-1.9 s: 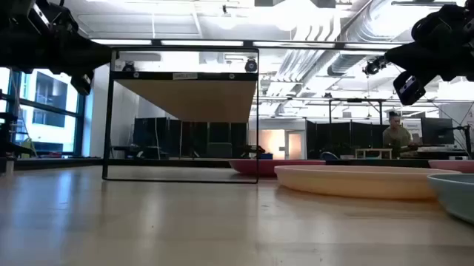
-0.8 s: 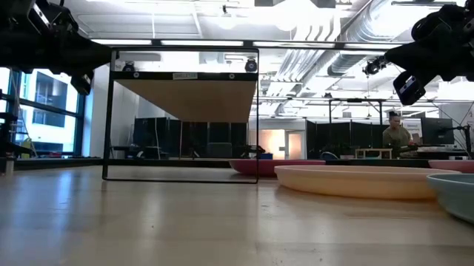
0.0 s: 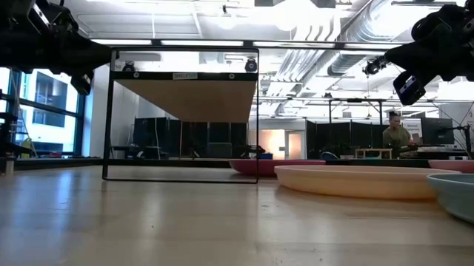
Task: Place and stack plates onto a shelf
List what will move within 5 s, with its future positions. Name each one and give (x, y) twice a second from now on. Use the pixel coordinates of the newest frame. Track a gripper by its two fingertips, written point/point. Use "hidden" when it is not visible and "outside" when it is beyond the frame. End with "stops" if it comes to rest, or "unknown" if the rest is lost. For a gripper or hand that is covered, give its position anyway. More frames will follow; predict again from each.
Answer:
black plate: (330, 166) (330, 166) (330, 166) (330, 166) (330, 166) (330, 166) (330, 166) (330, 166) (327, 152) (323, 139) (309, 79)
robot's right gripper: (388, 58)/(388, 58) (388, 58)/(388, 58) (388, 58)/(388, 58) (377, 18)/(377, 18) (357, 26)/(361, 31) (351, 114)/(372, 117) (354, 151)/(375, 152) (358, 165)/(375, 168) (367, 166)/(368, 166) (353, 136)/(353, 136) (343, 70)/(343, 70)

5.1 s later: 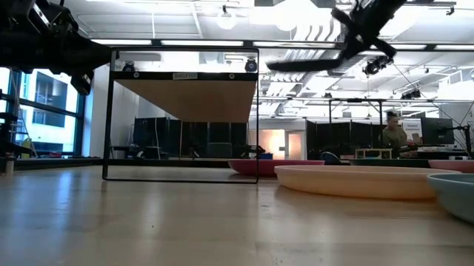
black plate: (305, 65) (239, 52) (215, 74) hidden hidden hidden hidden hidden hidden hidden hidden
robot's left gripper: (123, 56)/(123, 56) (123, 56)/(123, 56) (123, 56)/(123, 56) (123, 56)/(123, 56) (123, 56)/(123, 56) (123, 56)/(123, 56) (123, 56)/(123, 56) (123, 55)/(123, 55) (123, 28)/(123, 28) outside outside
robot's right gripper: (335, 61)/(335, 61) (271, 69)/(271, 69) (249, 88)/(249, 88) (250, 98)/(250, 98) (251, 103)/(251, 103) (245, 98)/(253, 104) (280, 92)/(289, 97) (304, 49)/(307, 63) (315, 26)/(313, 41) (314, 14)/(312, 30) (308, 25)/(310, 41)

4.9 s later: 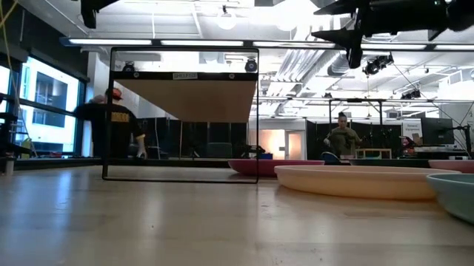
magenta plate: (277, 168) (277, 168) (277, 168) (275, 168) (297, 146) (274, 122) (250, 98) (227, 73) hidden hidden hidden
robot's left gripper: outside (141, 3)/outside stops
robot's right gripper: (312, 17)/(311, 33) (319, 111)/(330, 118) (311, 164)/(324, 168) (310, 172)/(311, 172) (329, 138)/(329, 138) (357, 119)/(357, 119) (310, 67)/(310, 67) (254, 78)/(254, 78) (245, 95)/(245, 95) stops

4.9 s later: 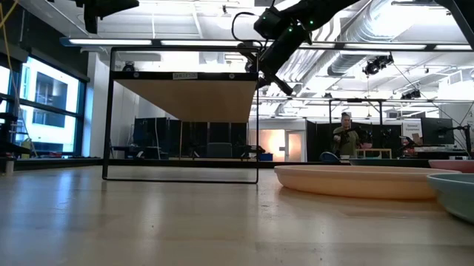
robot's right gripper: (243, 94)/(243, 94) (240, 92)/(243, 95) (238, 86)/(247, 95) (255, 69)/(264, 78) (300, 77)/(308, 86) (300, 25)/(301, 41) (299, 24)/(300, 40) (300, 20)/(301, 37) (367, 103)/(373, 119) (383, 167)/(393, 173) (385, 183)/(390, 185)

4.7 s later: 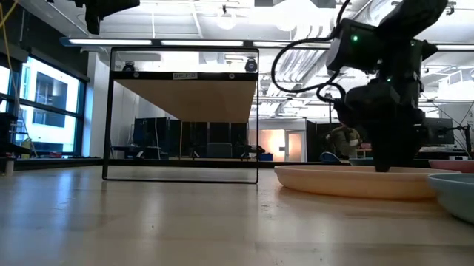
peach plate: (367, 182) (363, 173) (359, 164) (355, 168) (350, 175) (347, 180) (347, 180) (347, 180) (364, 112) (385, 27) (274, 19)
robot's left gripper: (142, 3)/outside (142, 4)/outside (142, 7)/outside (142, 8)/outside (142, 9)/outside (141, 9)/outside (141, 9)/outside (141, 9)/outside (141, 9)/outside outside outside
robot's right gripper: (381, 176)/(391, 181) (382, 178)/(383, 178) (374, 137)/(374, 137) (375, 143)/(375, 143) (374, 168)/(374, 168) (369, 167)/(373, 170) (363, 166)/(374, 172) (372, 183)/(381, 186) (376, 172)/(376, 172) (411, 78)/(411, 78) (287, 38)/(287, 38)

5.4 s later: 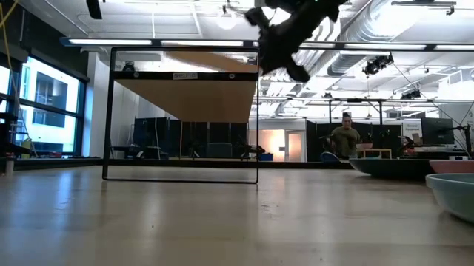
peach plate: (213, 64) (207, 66) (200, 72) stops
dark green plate: (404, 168) (404, 168) (404, 168) (404, 168) (404, 168) (404, 168) (404, 168) (404, 168) (397, 168) (379, 168) (375, 168)
robot's right gripper: (250, 79)/(250, 79) (251, 87)/(251, 87) (242, 80)/(248, 88) (290, 61)/(297, 70) (303, 42)/(306, 56) (303, 22)/(304, 38) (314, 54)/(319, 69) (382, 137)/(385, 139) (360, 171)/(361, 171) (332, 157)/(332, 157) (389, 138)/(389, 138)

